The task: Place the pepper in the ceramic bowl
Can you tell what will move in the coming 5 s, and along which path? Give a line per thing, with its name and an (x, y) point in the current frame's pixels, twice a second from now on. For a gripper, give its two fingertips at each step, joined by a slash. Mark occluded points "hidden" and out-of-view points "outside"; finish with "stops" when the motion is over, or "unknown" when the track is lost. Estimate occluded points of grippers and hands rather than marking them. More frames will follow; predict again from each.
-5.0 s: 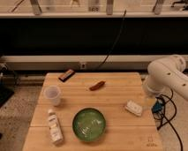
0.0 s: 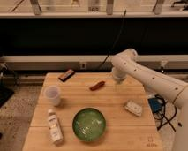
dark red pepper: (97, 86) (97, 87) (97, 87) (96, 88) (96, 88) (96, 89) (96, 89) (95, 90) (95, 90) stops
robot's right gripper: (119, 94)/(112, 78) (118, 94)/(110, 78) (117, 94)/(109, 79) (116, 94)/(108, 79) (115, 94)/(106, 80) (113, 95)/(105, 81) (112, 96)/(103, 82) (111, 97)/(102, 84) (110, 98)/(101, 85) (109, 98)/(100, 86) (109, 99)/(99, 87)

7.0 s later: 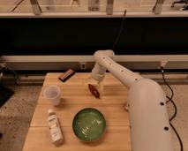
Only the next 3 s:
robot's right gripper: (101, 93)/(88, 83) (100, 94)/(85, 86) (101, 94)/(85, 88) (102, 95)/(86, 90) (99, 96)/(88, 93) (94, 94)/(93, 94) (95, 93)/(94, 93)

